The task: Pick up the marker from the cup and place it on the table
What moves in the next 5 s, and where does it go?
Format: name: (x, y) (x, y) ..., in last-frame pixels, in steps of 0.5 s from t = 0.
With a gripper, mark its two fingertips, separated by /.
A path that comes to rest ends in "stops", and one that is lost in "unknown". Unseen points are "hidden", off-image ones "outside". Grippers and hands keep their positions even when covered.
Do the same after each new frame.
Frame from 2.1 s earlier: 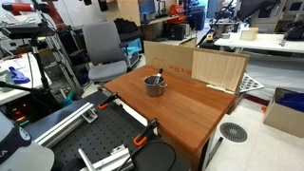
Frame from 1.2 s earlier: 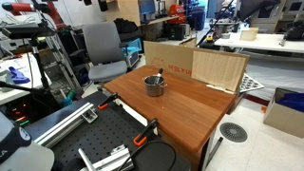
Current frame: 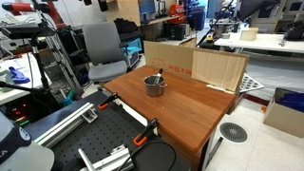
black and white marker: (157, 80) (157, 80) (157, 80) (157, 80) (157, 80) (157, 80) (157, 80) (157, 79) (156, 79) (156, 74) (155, 66)
gripper: (105, 10)/(90, 5) (111, 21)/(96, 15) (133, 40)/(119, 34) (148, 53)/(134, 49) (157, 63)/(144, 59) (161, 70)/(148, 66) (165, 75)/(152, 72) (165, 77)/(157, 75) (162, 76)/(161, 76) (163, 75)/(161, 75) (162, 66)/(161, 65)

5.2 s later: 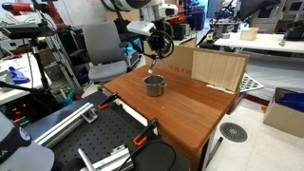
black and white marker: (154, 63) (157, 59) (159, 56) (164, 65) (169, 74) (175, 84) (180, 89) (182, 92) (183, 94) (184, 96) (185, 96)
gripper: (162, 59)/(161, 59) (165, 49)/(164, 49) (169, 56)/(167, 55) (172, 69)/(171, 67) (178, 75)/(177, 74) (183, 87)/(182, 85) (189, 95)/(188, 93) (191, 97)/(190, 95) (195, 99)/(191, 90) (200, 99)/(193, 85) (204, 91)/(194, 78)

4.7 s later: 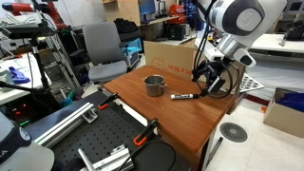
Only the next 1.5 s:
gripper: (201, 96)/(194, 83) (206, 84)/(195, 71) (195, 68)/(183, 55) (194, 68)/(181, 55)

